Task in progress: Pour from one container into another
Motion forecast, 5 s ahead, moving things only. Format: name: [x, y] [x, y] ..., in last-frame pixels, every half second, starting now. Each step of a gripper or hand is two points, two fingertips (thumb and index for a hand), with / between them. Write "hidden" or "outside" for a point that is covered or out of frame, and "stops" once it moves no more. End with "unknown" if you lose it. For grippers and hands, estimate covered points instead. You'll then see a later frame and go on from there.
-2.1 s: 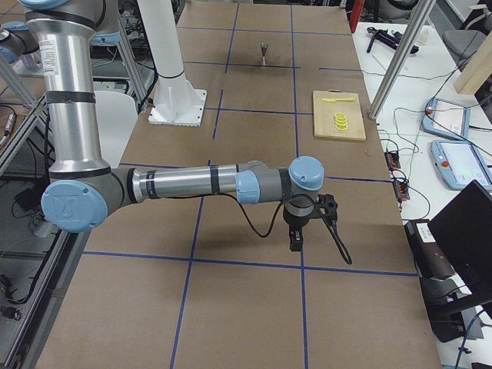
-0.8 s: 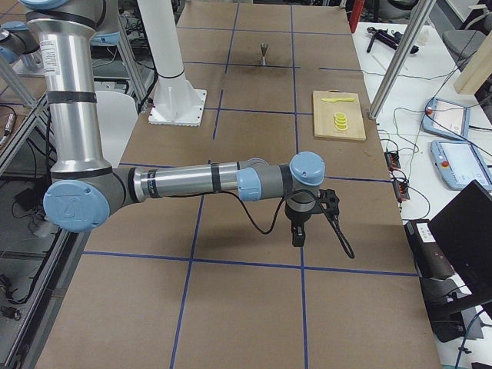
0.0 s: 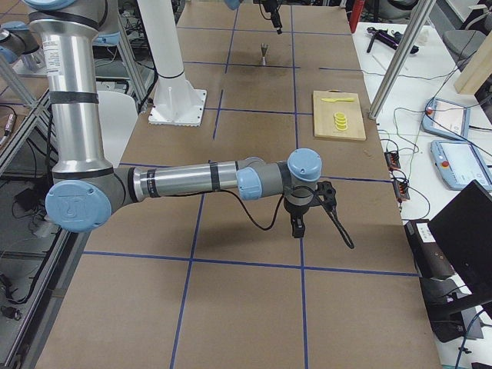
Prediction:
robot's left gripper: [278, 33]/[278, 39] [269, 40]/[271, 45] [260, 40]/[263, 45] [257, 41]/[260, 45] [255, 44]/[256, 51] [255, 52]/[256, 59] [255, 55]/[256, 62] [257, 55]/[259, 62] [260, 54]/[262, 62] [262, 57]/[263, 62] [263, 59]/[264, 62]

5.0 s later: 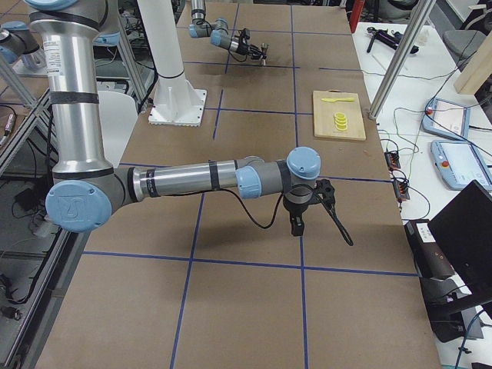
metal jigger: [264, 54] [265, 53] [267, 51] [267, 48] [267, 53] [266, 58] [265, 63] [264, 69] [264, 73] stops
robot's left gripper: [263, 59]/[264, 62] [266, 59]/[266, 61] [267, 57]/[267, 59] [268, 53]/[268, 55] [268, 56]/[268, 57] [268, 61]/[267, 63] [265, 70]/[263, 73] [264, 78]/[263, 80] [265, 80]/[263, 82] stops
robot's right gripper: [290, 208]/[295, 232] [289, 209]/[294, 233] [289, 209]/[294, 234] [290, 207]/[295, 231] [291, 197]/[297, 220] [288, 182]/[296, 204] [278, 155]/[286, 175] [272, 149]/[279, 167] [262, 147]/[266, 165] [258, 150]/[259, 168] [253, 148]/[252, 164]

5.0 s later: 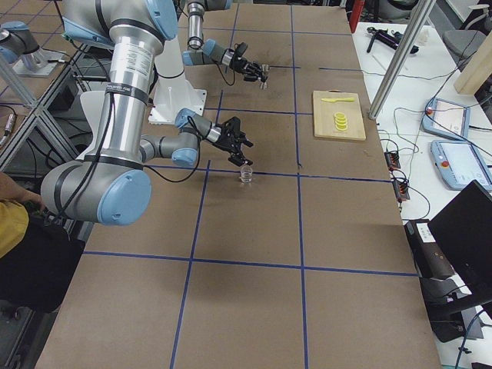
green-handled reacher stick: hidden hidden hidden [29, 251] [54, 244] [80, 237] [83, 231] hidden hidden hidden hidden
hand on the left: outside outside outside [11, 204]/[5, 212] outside outside [85, 206]/[80, 212] [83, 195]/[78, 201] [82, 182]/[77, 188] [76, 149]/[71, 152] [71, 116]/[66, 116]
hand on the right: [43, 203]/[42, 211] [43, 205]/[40, 213] [42, 207]/[37, 216] [42, 209]/[35, 219] outside outside outside outside [85, 174]/[83, 181] stops
robot's right gripper: [253, 148]/[253, 165] [242, 154]/[243, 170] [241, 160]/[241, 176] [241, 161]/[241, 176] [241, 165]/[241, 180] [244, 167]/[244, 182] [246, 169]/[246, 184] [247, 170]/[246, 184] [247, 171]/[246, 184] [248, 172]/[247, 185] [250, 169]/[250, 181]

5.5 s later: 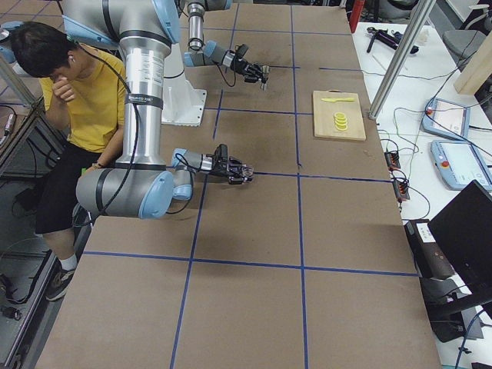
metal jigger: [264, 77] [263, 79] [262, 81] [261, 83] [260, 85] [258, 87] stops
small clear glass cup: [248, 172] [252, 144] [256, 116] [260, 87] [263, 79] [266, 72] stops
hand on the left: [65, 80]/[60, 77] [63, 81]/[59, 77] [62, 82]/[58, 77] [61, 83]/[57, 78] [59, 83]/[56, 79] [57, 84]/[54, 79] [55, 83]/[53, 79] [55, 87]/[52, 83] [73, 145]/[69, 149] [83, 179]/[79, 187] [83, 180]/[80, 188]
hand on the right: [81, 174]/[81, 183] [81, 177]/[84, 186] [81, 179]/[87, 189] [81, 182]/[90, 192] stops
robot's left gripper: [266, 83]/[265, 86] [266, 83]/[264, 86] [265, 85]/[263, 87] [263, 89]/[261, 91] [260, 92]/[258, 94] stops
robot's right gripper: [252, 171]/[252, 179] [257, 150]/[258, 158] [258, 121]/[260, 128] [262, 90]/[265, 96] [268, 76]/[271, 79] [269, 74]/[272, 75] [268, 73]/[272, 73] [267, 75]/[272, 73] stops

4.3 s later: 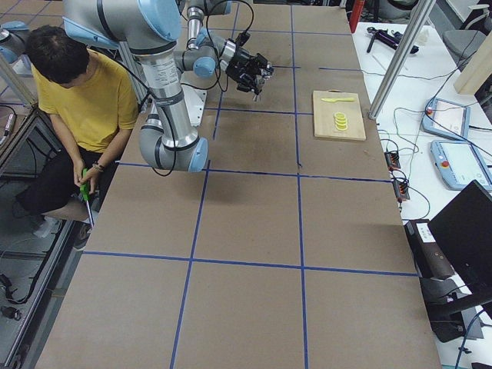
metal jigger: [258, 89] [258, 89] [258, 89] [258, 89] [258, 89] [259, 89] [260, 86] [265, 74] [271, 61] [270, 47] [267, 32]
small clear glass cup: [267, 72] [267, 72] [267, 72] [267, 72] [267, 71] [266, 71] [266, 71] [264, 79] [262, 87] [260, 98] [259, 109]
green-handled reacher stick: [87, 197] [86, 198] [86, 198] [86, 197] [87, 196] [87, 196] [88, 196] [88, 196] [88, 196] [84, 200] [80, 206]
hand on the left: [83, 179]/[79, 187] [83, 180]/[80, 188] [83, 179]/[80, 188] [83, 177]/[79, 186] [84, 177]/[80, 186] [84, 176]/[80, 186] [85, 176]/[81, 186] [85, 176]/[81, 186] [85, 176]/[81, 186] [81, 173]/[77, 183] [76, 170]/[72, 177]
hand on the right: [81, 181]/[90, 193] [81, 181]/[89, 192] [70, 151]/[73, 160] [45, 81]/[37, 84] [47, 80]/[38, 82] [48, 81]/[39, 83] [48, 81]/[40, 84] [48, 78]/[39, 81] [48, 75]/[38, 77] [54, 109]/[49, 115] [63, 158]/[64, 169]
robot's left gripper: [260, 95]/[257, 98] [260, 95]/[257, 98] [260, 95]/[257, 98] [260, 95]/[258, 98] [260, 95]/[258, 98] [260, 95]/[258, 97] [263, 92]/[261, 94] [272, 83]/[270, 85] [275, 68]/[273, 71] [270, 53]/[268, 55] [267, 38]/[266, 40]
robot's right gripper: [268, 77]/[273, 73] [268, 78]/[274, 72] [268, 77]/[274, 71] [269, 77]/[274, 70] [268, 75]/[274, 69] [268, 75]/[273, 70] [268, 75]/[272, 73] [268, 78]/[270, 81] [266, 88]/[266, 93] [263, 101]/[264, 108] [262, 110]/[263, 117]

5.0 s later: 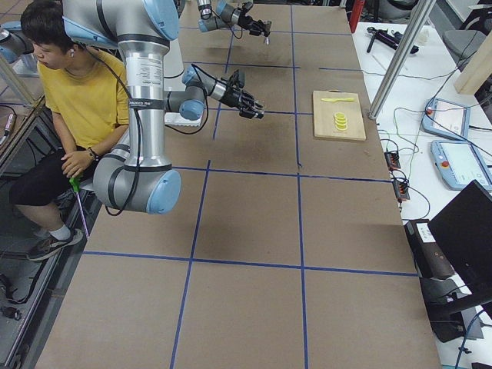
metal jigger: [267, 32] [267, 30] [266, 30] [265, 35] [265, 39] [264, 41] [263, 43] stops
robot's left gripper: [267, 39]/[266, 40] [268, 32]/[267, 34] [266, 37]/[265, 38] [265, 42]/[264, 44] [265, 45]/[264, 47] [265, 48]/[264, 49] [264, 49]/[263, 50] [264, 50]/[262, 52] [263, 51]/[262, 53] [263, 51]/[261, 54] [262, 49]/[257, 55]

